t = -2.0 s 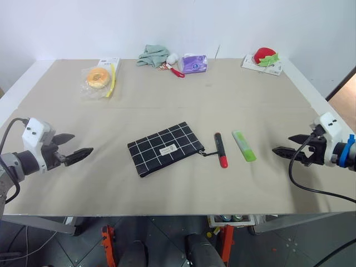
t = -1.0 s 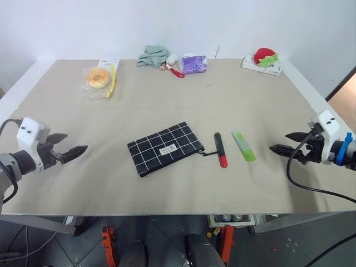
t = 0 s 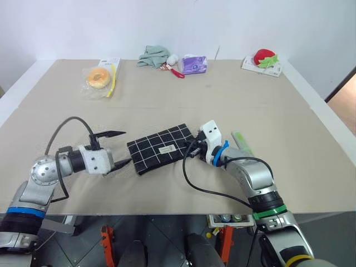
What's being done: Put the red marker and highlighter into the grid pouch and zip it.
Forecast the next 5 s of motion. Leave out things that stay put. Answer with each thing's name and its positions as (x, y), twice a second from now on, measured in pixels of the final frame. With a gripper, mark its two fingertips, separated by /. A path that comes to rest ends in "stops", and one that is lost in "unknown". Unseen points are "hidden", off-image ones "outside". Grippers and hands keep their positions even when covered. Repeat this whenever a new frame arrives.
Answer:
black grid pouch: (165, 149) (166, 149) (166, 150) (166, 147) (165, 145) (165, 144) (162, 142) (169, 139) (170, 143) (169, 145) (170, 147)
left gripper: (126, 132)/(132, 159) (140, 151)/(137, 173) (154, 152)/(151, 169) (156, 157)/(154, 163) (156, 155)/(154, 160) (156, 154)/(155, 157) (160, 153)/(159, 156) (161, 155)/(160, 158) (163, 152)/(162, 156) (164, 149)/(163, 153) (165, 147)/(165, 151)
right gripper: (185, 141)/(182, 151) (185, 142)/(182, 152) (184, 145)/(181, 153) (189, 146)/(187, 153) (195, 147)/(193, 152) (200, 148)/(199, 152) (177, 160)/(175, 163) (190, 155)/(188, 157) (187, 158)/(186, 161) (182, 161)/(180, 164) (177, 166)/(175, 169)

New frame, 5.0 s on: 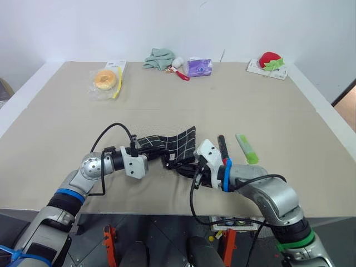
black grid pouch: (170, 147) (171, 145) (173, 143) (174, 143) (174, 143) (173, 143) (171, 143) (170, 143) (169, 142) (169, 140) (171, 138)
left gripper: (165, 147)/(165, 151) (165, 149)/(164, 153) (165, 150)/(164, 154) (165, 151)/(164, 154) (165, 151)/(165, 155) (165, 149)/(165, 152) (165, 144)/(165, 147) (165, 139)/(166, 143) (163, 134)/(164, 137) (162, 129)/(163, 132) (162, 125)/(163, 129)
right gripper: (177, 166)/(175, 169) (186, 159)/(182, 164) (195, 152)/(189, 159) (201, 144)/(190, 151) (196, 150)/(191, 154) (190, 154)/(187, 157) (183, 156)/(181, 159) (177, 159)/(175, 162) (174, 156)/(172, 159) (169, 152)/(167, 156) (174, 150)/(171, 154)

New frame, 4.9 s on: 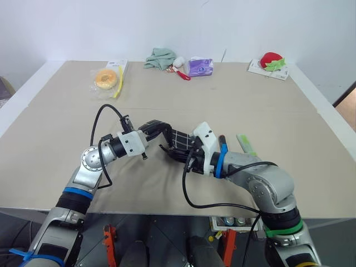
black grid pouch: (171, 138) (173, 137) (175, 136) (176, 135) (176, 135) (176, 133) (175, 129) (177, 132) (177, 132) (176, 132) (173, 132)
black marker with red cap: (224, 152) (224, 152) (224, 152) (225, 150) (228, 144) (225, 147) (216, 145) (221, 145) (223, 143) (208, 142) hidden
left gripper: (161, 125)/(163, 128) (163, 128)/(164, 131) (165, 132)/(166, 135) (166, 133)/(167, 136) (166, 133)/(167, 136) (166, 134)/(167, 137) (166, 135)/(167, 137) (167, 135)/(168, 138) stops
right gripper: (169, 150)/(167, 154) (194, 150)/(187, 156) (219, 150)/(207, 157) (226, 151)/(218, 157) (232, 144)/(230, 151) (230, 146)/(227, 153) (221, 143)/(218, 150) (227, 143)/(224, 151) (229, 142)/(226, 150) (212, 140)/(209, 147) (187, 136)/(185, 143)

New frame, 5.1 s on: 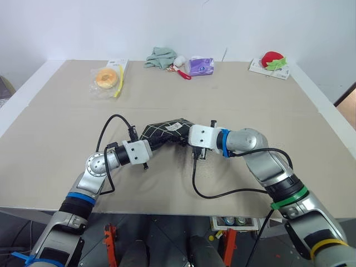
black grid pouch: (172, 132) (179, 135) (180, 136) (182, 134) (186, 133) stops
black marker with red cap: hidden (192, 137) (191, 139) (196, 131) (202, 131) (205, 131) (204, 132) hidden hidden (202, 133) hidden
green highlighter: hidden (247, 149) (247, 149) (247, 149) (250, 150) (250, 137) (234, 128) (220, 129) (206, 130) (199, 134) (196, 135)
right gripper: (181, 135)/(180, 142) (192, 131)/(190, 141) (193, 130)/(192, 152) (239, 127)/(227, 135) (259, 152)/(241, 156) (261, 142)/(252, 149) (246, 125)/(243, 138) (224, 124)/(222, 137) (203, 123)/(202, 137) (200, 117)/(200, 143) (197, 131)/(196, 139)

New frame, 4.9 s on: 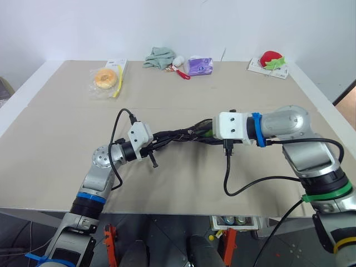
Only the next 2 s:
black grid pouch: (187, 134) (188, 134) (191, 136) (189, 149) (189, 150)
left gripper: (173, 133)/(174, 136) (173, 134)/(174, 136) (175, 134)/(176, 137) (172, 143)/(174, 162) (145, 123)/(159, 135)
right gripper: (197, 131)/(196, 140) (205, 131)/(205, 135) (250, 124)/(250, 127) (259, 109)/(245, 132) (269, 117)/(251, 133)

